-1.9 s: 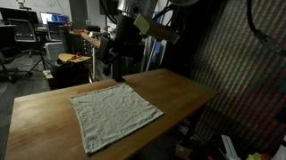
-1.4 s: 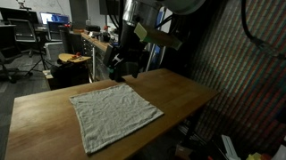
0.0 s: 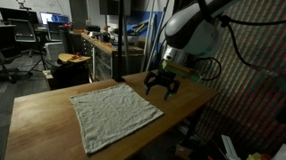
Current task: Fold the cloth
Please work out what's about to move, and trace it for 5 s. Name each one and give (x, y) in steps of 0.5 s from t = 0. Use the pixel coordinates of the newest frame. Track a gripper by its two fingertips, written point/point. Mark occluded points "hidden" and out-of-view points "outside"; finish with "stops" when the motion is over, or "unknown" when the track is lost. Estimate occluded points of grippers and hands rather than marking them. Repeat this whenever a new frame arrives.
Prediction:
light grey cloth: (112, 115) (112, 115) (112, 115) (112, 115) (112, 115) (112, 115) (112, 115) (112, 115) (113, 115) (116, 114) (118, 113)
gripper: (164, 99)/(147, 95) (165, 109)/(148, 104) (167, 109)/(151, 104) (171, 113)/(155, 108) (169, 119)/(154, 112) (166, 118)/(152, 109) (161, 118)/(148, 110) (154, 115)/(147, 111) (150, 112)/(149, 111) (152, 112)/(152, 112) (153, 101)/(153, 101)

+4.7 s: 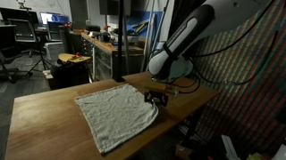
light grey cloth: (117, 114) (119, 112) (123, 110) (127, 108) (128, 108) (127, 109) (125, 110) (122, 111) (118, 110) (116, 109) (113, 108)
gripper: (154, 108)/(154, 108) (150, 94)/(150, 94) (149, 84)/(149, 84) (150, 80)/(150, 80) (152, 80)/(152, 80) (152, 85)/(152, 85) (140, 86)/(140, 86) (129, 88)/(129, 88) (116, 87)/(116, 87) (105, 89)/(105, 89) (100, 88)/(97, 89)

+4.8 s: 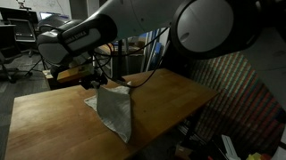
gripper: (100, 90)/(100, 90) (101, 85)/(93, 87) (99, 76)/(82, 80) (93, 80)/(70, 87) (126, 84)/(107, 92) (150, 105)/(131, 114) (149, 122)/(126, 126) (145, 131)/(121, 134) (138, 132)/(114, 136) (132, 134)/(111, 137) (128, 132)/(119, 133)

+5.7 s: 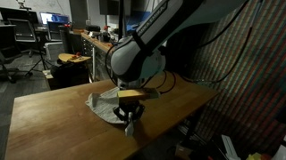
light grey cloth: (114, 108) (113, 107) (113, 106) (113, 103) (114, 100) (114, 98) (114, 98) (114, 100) stops
gripper: (131, 127)/(128, 127) (133, 121)/(130, 122) (129, 112)/(127, 113) (122, 96)/(119, 97) (121, 85)/(119, 85) (119, 81)/(117, 81) (121, 77)/(118, 77) (125, 70)/(114, 67) (125, 71)/(112, 68) stops

